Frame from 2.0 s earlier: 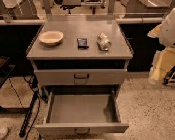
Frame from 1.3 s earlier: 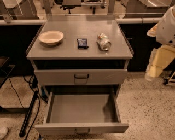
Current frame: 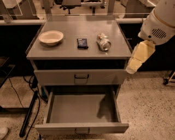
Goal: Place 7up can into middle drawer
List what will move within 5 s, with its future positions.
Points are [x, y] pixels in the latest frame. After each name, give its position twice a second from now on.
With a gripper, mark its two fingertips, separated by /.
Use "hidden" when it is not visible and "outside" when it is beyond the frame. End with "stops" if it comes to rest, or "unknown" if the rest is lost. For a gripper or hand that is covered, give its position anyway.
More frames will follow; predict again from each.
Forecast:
yellow-fingered robot gripper: [130, 72]/[139, 36] [125, 68]/[138, 35] [119, 64]/[138, 36] [112, 56]/[135, 38] [109, 54]/[135, 40] [103, 50]/[130, 38] [104, 50]/[131, 39] [103, 48]/[131, 39] [102, 46]/[131, 39] [100, 44]/[129, 39] [95, 41]/[125, 38]

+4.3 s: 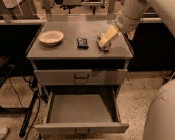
yellow-fingered robot gripper: [101, 45]/[131, 39] [97, 42]/[126, 38] [93, 39]/[122, 37] [90, 38]/[118, 37] [89, 38]/[117, 37] [89, 38]/[117, 38] [88, 39]/[116, 38] [87, 39]/[114, 38] [86, 41]/[114, 38] [86, 42]/[114, 39] [89, 44]/[112, 41]

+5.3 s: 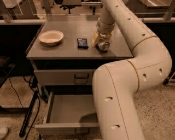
silver 7up can: [103, 42] [103, 43] [103, 41] [104, 40] [104, 38] [102, 38] [102, 41] [102, 44] [103, 49] [104, 56] [103, 60]
yellow-fingered robot gripper: [93, 46]/[109, 41] [94, 46]/[108, 41] [95, 44]/[108, 39] [96, 42]/[109, 37] [97, 39]/[110, 36] [95, 40]/[107, 36] [94, 43]/[107, 39] [94, 45]/[108, 41] [95, 50]/[108, 45] [96, 58]/[109, 53] [95, 62]/[108, 57]

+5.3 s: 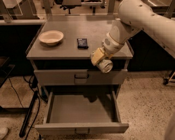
silver 7up can: [102, 62] [96, 71] [93, 76] [91, 80] [85, 89] [83, 92] [78, 101] [79, 101] [81, 104] [83, 106] [83, 107]
yellow-fingered robot gripper: [94, 64]/[107, 58] [88, 74]/[102, 68] [85, 78]/[99, 72] [82, 82]/[96, 76] [77, 91]/[91, 86] [75, 94]/[89, 89] [71, 102]/[84, 97] [72, 103]/[85, 98] [74, 104]/[87, 101] [76, 106]/[89, 104] [76, 107]/[89, 105]

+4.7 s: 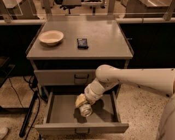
silver 7up can: [84, 107] [83, 107] [82, 107] [80, 108] [79, 109] [79, 109] [80, 110] [82, 112] [80, 113] [79, 111] [79, 110]
yellow-fingered robot gripper: [77, 107]/[89, 104] [76, 107]/[88, 105] [75, 107]/[88, 106] [74, 107]/[86, 107] [73, 108]/[85, 108] [73, 108]/[85, 109] [74, 109]/[86, 110] [76, 110]/[87, 112] [74, 111]/[86, 113] [74, 109]/[85, 111] [73, 108]/[84, 111]

